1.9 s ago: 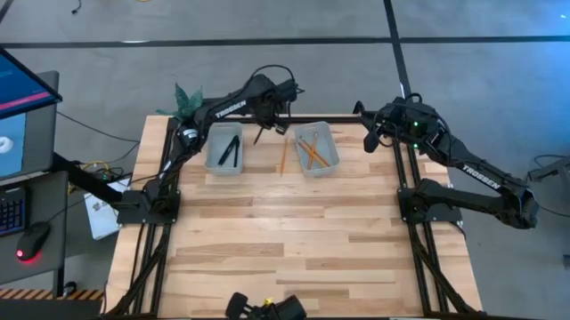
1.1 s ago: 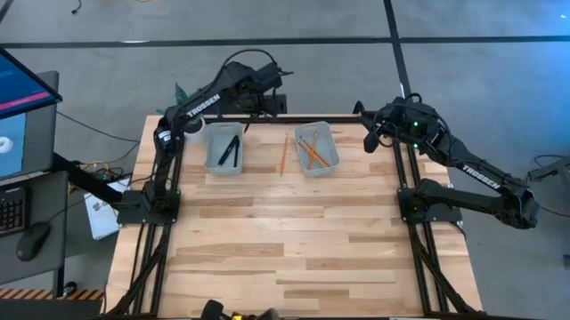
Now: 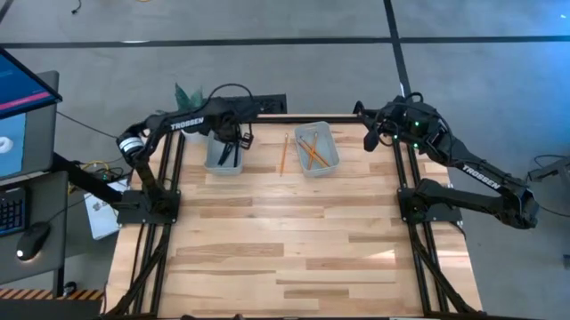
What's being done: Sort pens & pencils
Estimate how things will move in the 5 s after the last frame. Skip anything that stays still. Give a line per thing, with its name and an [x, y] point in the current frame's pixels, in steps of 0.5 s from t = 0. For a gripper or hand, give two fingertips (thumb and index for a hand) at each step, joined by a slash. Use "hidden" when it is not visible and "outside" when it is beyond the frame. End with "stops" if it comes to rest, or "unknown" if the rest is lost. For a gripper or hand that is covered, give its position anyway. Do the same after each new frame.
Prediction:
robot's left gripper: [227, 141]/[228, 141] [230, 143]/[232, 144] [232, 143]/[234, 144] [233, 144]/[236, 145] [232, 136]/[235, 137] [245, 113]/[248, 114] [269, 123]/[272, 124] [277, 138]/[280, 139] [275, 147]/[281, 149] [280, 151]/[287, 155] [278, 154]/[285, 158]

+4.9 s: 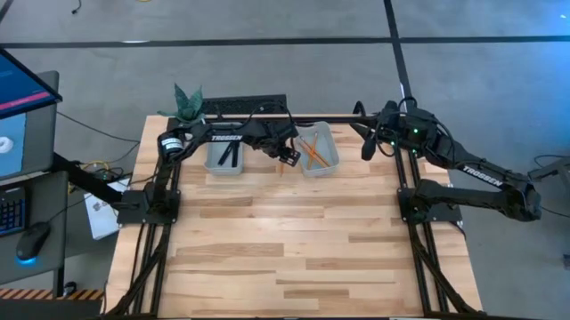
orange pencil: [284, 155] [284, 155] [279, 154] [275, 153] [268, 151] stops
robot's left gripper: [279, 153]/[286, 156] [277, 159]/[284, 162] [273, 161]/[280, 164] [263, 157]/[270, 161] [262, 152]/[269, 157] [256, 146]/[263, 150] [258, 144]/[265, 148] [259, 144]/[266, 148] [260, 147]/[266, 150] stops

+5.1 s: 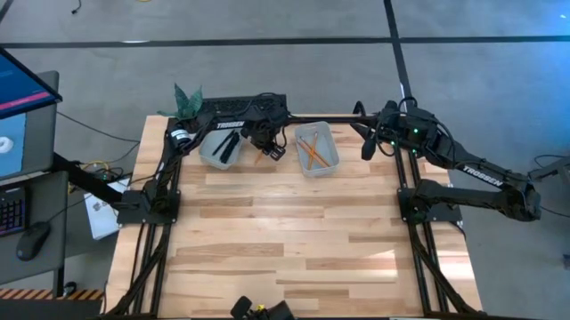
orange pencil: [265, 149] [266, 149] [268, 144] [276, 132] [291, 126] [313, 126] [315, 135] [314, 147] [313, 151] stops
robot's left gripper: [263, 150]/[266, 152] [264, 150]/[264, 151] [264, 146]/[265, 147] [270, 133]/[271, 134] [289, 130]/[290, 130] [310, 134]/[311, 135] [315, 142]/[316, 142] [312, 148]/[313, 148] [312, 149]/[313, 149] [311, 149]/[313, 150] [312, 143]/[314, 144]

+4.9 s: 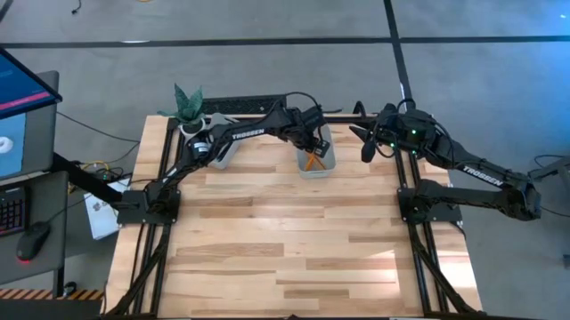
robot's left gripper: [312, 147]/[314, 148] [294, 115]/[296, 117] [232, 88]/[234, 90] [205, 118]/[207, 120] [199, 139]/[201, 140] [204, 146]/[206, 147] [204, 147]/[206, 148] [204, 148]/[206, 149] [205, 153]/[207, 155] stops
robot's right gripper: [349, 127]/[353, 122] [353, 126]/[356, 120] [375, 113]/[380, 108] [381, 122]/[386, 117] [381, 134]/[384, 129] [373, 137]/[377, 132] [370, 140]/[373, 137] [367, 143]/[371, 140] stops

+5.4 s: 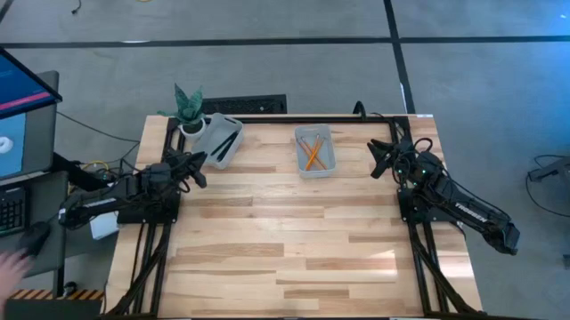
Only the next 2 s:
black computer mouse: [33, 241] [41, 229] [45, 234] [48, 238] [49, 238]
human hand: [4, 254]/[21, 251] [19, 241]/[31, 227] [21, 240]/[35, 227] [24, 239]/[38, 226] [26, 239]/[41, 225]

